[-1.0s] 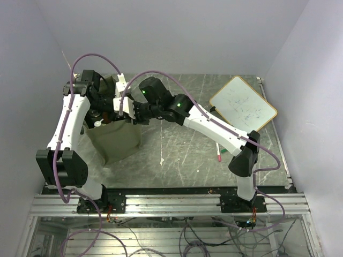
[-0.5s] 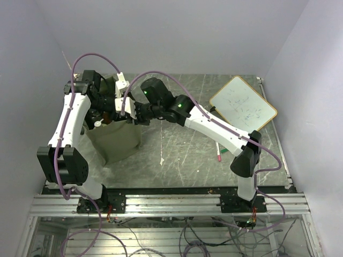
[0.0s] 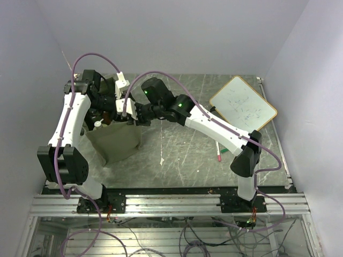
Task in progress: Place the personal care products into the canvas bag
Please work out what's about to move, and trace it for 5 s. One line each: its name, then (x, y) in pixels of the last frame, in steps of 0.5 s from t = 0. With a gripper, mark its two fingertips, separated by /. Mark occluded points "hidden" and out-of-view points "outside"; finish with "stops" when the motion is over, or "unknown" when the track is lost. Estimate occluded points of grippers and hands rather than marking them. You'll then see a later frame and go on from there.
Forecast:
robot's left gripper: (133, 120)/(133, 120) (134, 123)/(134, 123) (135, 129)/(135, 129) (136, 130)/(136, 133) (135, 120)/(136, 130) (131, 112)/(134, 124) (128, 108)/(132, 121) (117, 93)/(125, 105) (95, 68)/(112, 76) (84, 60)/(105, 66) (87, 58)/(108, 65)
robot's right gripper: (127, 125)/(127, 124) (128, 124)/(128, 123) (127, 122)/(127, 121) (127, 123)/(127, 122) (125, 123)/(125, 121) (126, 122)/(125, 119) (132, 114)/(132, 110) (143, 99)/(144, 95) (185, 73)/(188, 70) (217, 67)/(226, 63) (217, 65)/(238, 60)

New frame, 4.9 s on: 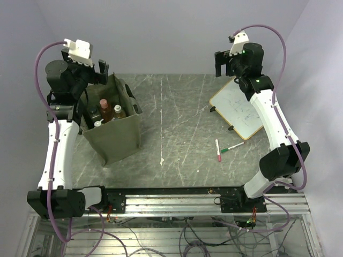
robot's left gripper: (86, 58)/(107, 65) (82, 54)/(105, 61) (72, 55)/(96, 60) (71, 66)/(95, 70) (68, 68)/(93, 71) (68, 70)/(93, 72) (71, 69)/(95, 72) (75, 68)/(99, 72) (77, 68)/(100, 72) (73, 70)/(97, 73) (73, 73)/(97, 77)
robot's right gripper: (216, 65)/(237, 60) (229, 57)/(251, 56) (241, 58)/(264, 59) (241, 61)/(264, 63) (241, 64)/(264, 65) (240, 64)/(263, 65) (239, 67)/(262, 67) (244, 67)/(267, 68) (245, 67)/(269, 68) (247, 67)/(271, 68) (250, 70)/(274, 71)

